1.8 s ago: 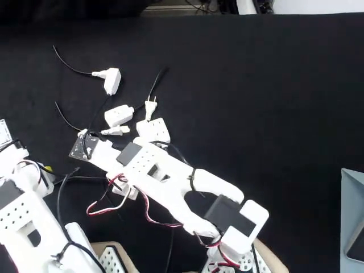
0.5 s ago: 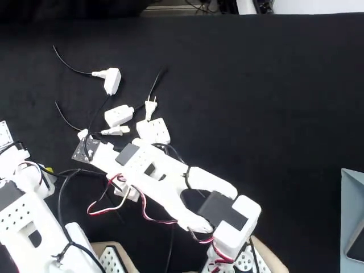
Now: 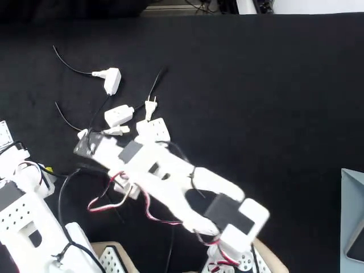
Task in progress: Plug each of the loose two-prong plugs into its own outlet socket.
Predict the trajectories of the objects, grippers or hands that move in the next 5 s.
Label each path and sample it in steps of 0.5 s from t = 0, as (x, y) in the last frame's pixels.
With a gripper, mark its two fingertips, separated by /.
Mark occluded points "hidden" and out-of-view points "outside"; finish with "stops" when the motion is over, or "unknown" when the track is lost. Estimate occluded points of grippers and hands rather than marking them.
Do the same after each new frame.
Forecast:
white two-prong plug: hidden hidden (166, 147) (159, 158) (158, 164) (159, 166) (168, 160) (184, 149) stops
white outlet socket: (146, 134) hidden (146, 134) (146, 134) (146, 134) (146, 134) (146, 134) (146, 134) (146, 134) (137, 141) (123, 147)
white two-prong plug: hidden (168, 187) (168, 187) hidden hidden hidden hidden (168, 187) (168, 187) (156, 188) (143, 192)
left gripper: (36, 173)/(55, 171) (47, 152)/(69, 149) (81, 125)/(110, 126) (107, 126)/(137, 131) (129, 136)/(157, 145) (127, 139)/(153, 148) (112, 133)/(138, 141) (97, 127)/(123, 134) (131, 117)/(159, 122) (129, 132)/(146, 135) (116, 139)/(131, 142)
right gripper: (130, 176)/(135, 168) (142, 153)/(148, 147) (159, 146)/(167, 140) (154, 157)/(160, 151) (153, 163)/(159, 156) (150, 164)/(159, 158) (158, 157)/(167, 152) (175, 144)/(183, 141) stops

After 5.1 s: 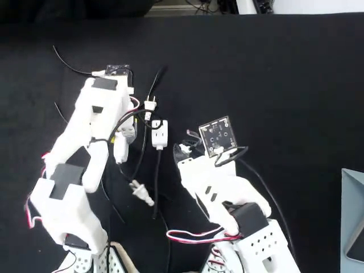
white outlet socket: (121, 148) (111, 147) (106, 149) (127, 175) (136, 181) (136, 180) (131, 178) (133, 180) (136, 183) (138, 185) (137, 187)
white two-prong plug: (141, 193) (130, 194) (121, 195) stops
left gripper: (114, 140)/(128, 143) (106, 138)/(120, 142) (103, 140)/(116, 145) (123, 167)/(136, 174) (131, 173)/(144, 179) (131, 172)/(144, 180) (125, 171)/(137, 176) (128, 175)/(149, 183) (132, 178)/(160, 190) (134, 181)/(167, 195) (130, 182)/(154, 192)

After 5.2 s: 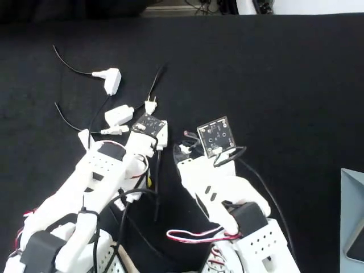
white two-prong plug: (185, 149) (187, 151) (195, 156) (195, 156) (192, 156) hidden hidden hidden hidden hidden hidden
white outlet socket: (136, 187) (143, 186) (148, 181) (148, 181) (148, 181) (148, 181) (148, 181) (148, 181) (148, 181) (148, 181) (151, 179)
left gripper: (130, 181)/(150, 189) (138, 181)/(158, 193) (143, 176)/(160, 189) (142, 176)/(172, 194) (109, 149)/(139, 159) (93, 157)/(122, 161) (77, 165)/(106, 163) (75, 167)/(103, 165) stops
right gripper: (175, 144)/(184, 141) (177, 147)/(185, 143) (185, 154)/(194, 150) (185, 154)/(194, 150) (183, 154)/(192, 150) (167, 162)/(175, 157) (152, 171)/(159, 165) (148, 174)/(155, 168) (149, 174)/(156, 168) (150, 173)/(157, 167) (154, 171)/(161, 165)

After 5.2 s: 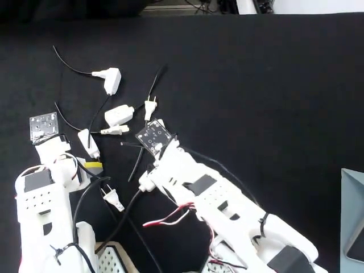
white outlet socket: (152, 178) (152, 178) (152, 178) (152, 178) (153, 177) (154, 176) (156, 176) (154, 176) (139, 154) (118, 109) (118, 74)
left gripper: (75, 168)/(103, 165) (75, 168)/(103, 165) (76, 168)/(104, 166) (76, 168)/(104, 166) (78, 168)/(106, 167) (96, 170)/(125, 172) (127, 174)/(156, 184) (142, 174)/(165, 186) (133, 149)/(147, 157) (112, 102)/(126, 110) (112, 68)/(124, 77)
right gripper: (156, 170)/(163, 164) (156, 170)/(163, 164) (156, 171)/(163, 165) (156, 169)/(164, 163) (156, 167)/(166, 159) (168, 157)/(181, 148) (188, 143)/(200, 137) (191, 138)/(201, 134) stops

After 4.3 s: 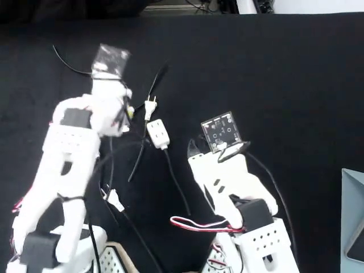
white two-prong plug: hidden hidden (129, 64) (141, 87) (144, 93) stops
white outlet socket: (118, 123) (118, 88) (120, 71) (130, 83) (132, 86) stops
left gripper: (113, 115)/(126, 123) (112, 81)/(124, 90) (113, 65)/(125, 75) (105, 67)/(119, 81) (95, 75)/(113, 92) (95, 99)/(114, 117) (97, 126)/(117, 144) (110, 140)/(129, 157) (125, 151)/(144, 166) (108, 154)/(125, 164) (81, 155)/(99, 158)
right gripper: (191, 138)/(201, 134) (191, 140)/(200, 136) (191, 140)/(200, 136) (191, 140)/(200, 136) (191, 140)/(200, 136) (191, 140)/(200, 136) (191, 140)/(200, 136) (200, 138)/(209, 135) (211, 134)/(220, 132) (188, 134)/(198, 130) (157, 135)/(167, 128)

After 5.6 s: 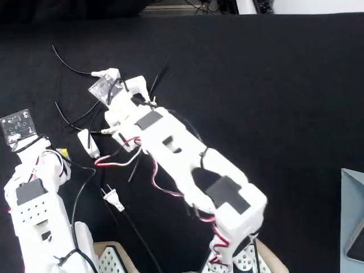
right gripper: (120, 136)/(130, 125) (122, 138)/(131, 128) (125, 140)/(132, 132) (127, 142)/(133, 135) (143, 158)/(148, 151) (159, 173)/(164, 167) (155, 174)/(161, 168) (151, 173)/(156, 167) (150, 173)/(155, 167) (146, 175)/(152, 169) (144, 176)/(150, 170)

